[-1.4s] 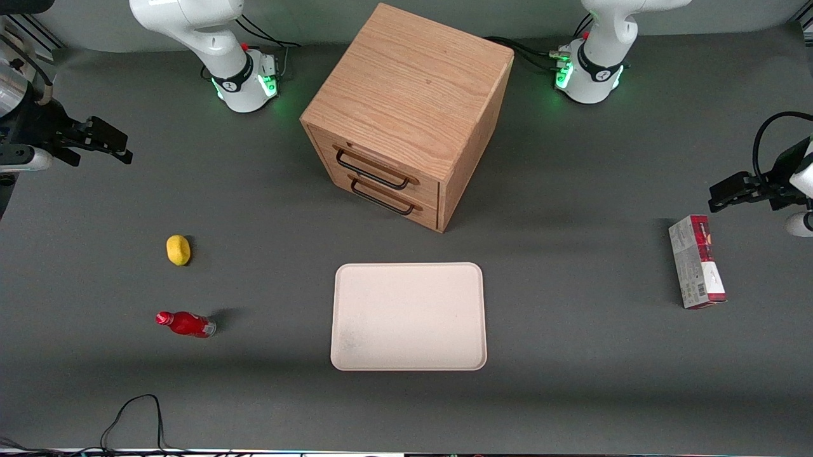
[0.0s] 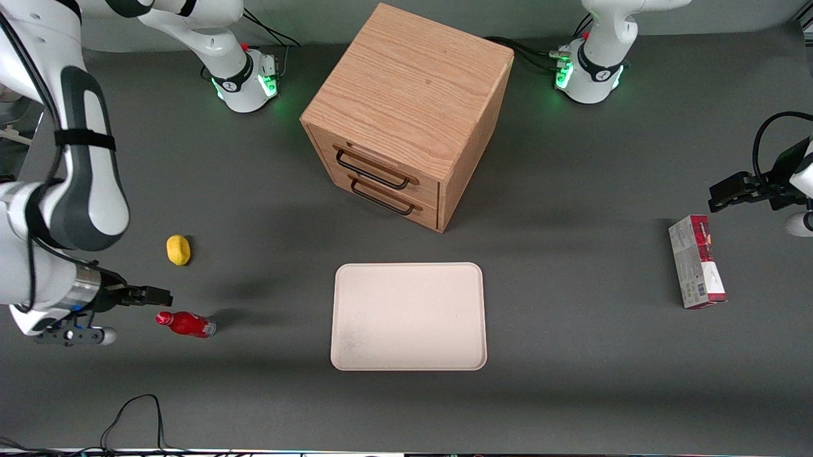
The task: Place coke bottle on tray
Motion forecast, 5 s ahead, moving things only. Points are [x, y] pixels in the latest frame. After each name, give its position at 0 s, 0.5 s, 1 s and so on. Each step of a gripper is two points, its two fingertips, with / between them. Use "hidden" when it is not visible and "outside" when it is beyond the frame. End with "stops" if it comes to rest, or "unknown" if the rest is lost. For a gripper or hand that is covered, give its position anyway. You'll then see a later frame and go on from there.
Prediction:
red coke bottle: [188, 324] [188, 324] [188, 324] [182, 323] [184, 322] [235, 320] [286, 318] [331, 317] [338, 325] [344, 333] [349, 340]
left gripper: [170, 303]/[170, 294] [182, 321]/[183, 311] [191, 320]/[192, 310] [176, 319]/[177, 310] [172, 318]/[173, 309] [225, 315]/[228, 305] [279, 311]/[283, 302] [326, 310]/[331, 299] [332, 317]/[337, 307] [338, 325]/[343, 315] [329, 321]/[334, 311]

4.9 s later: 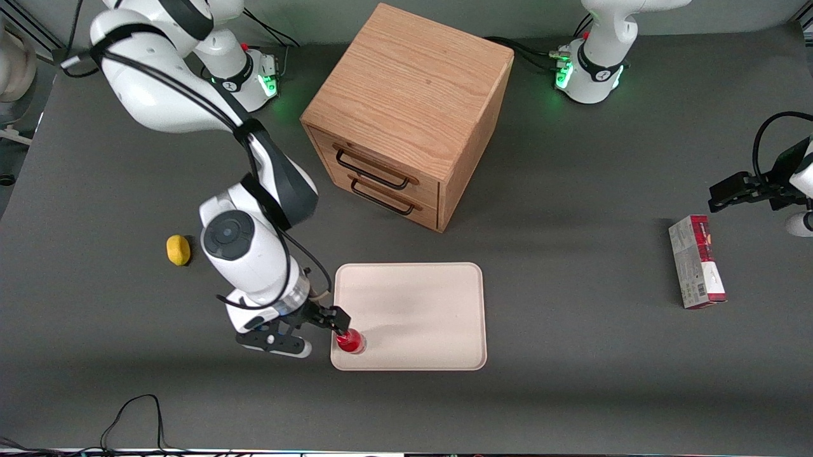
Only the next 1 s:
left gripper: [343, 331]/[348, 321] [249, 260]/[253, 250] [155, 188]/[159, 179]

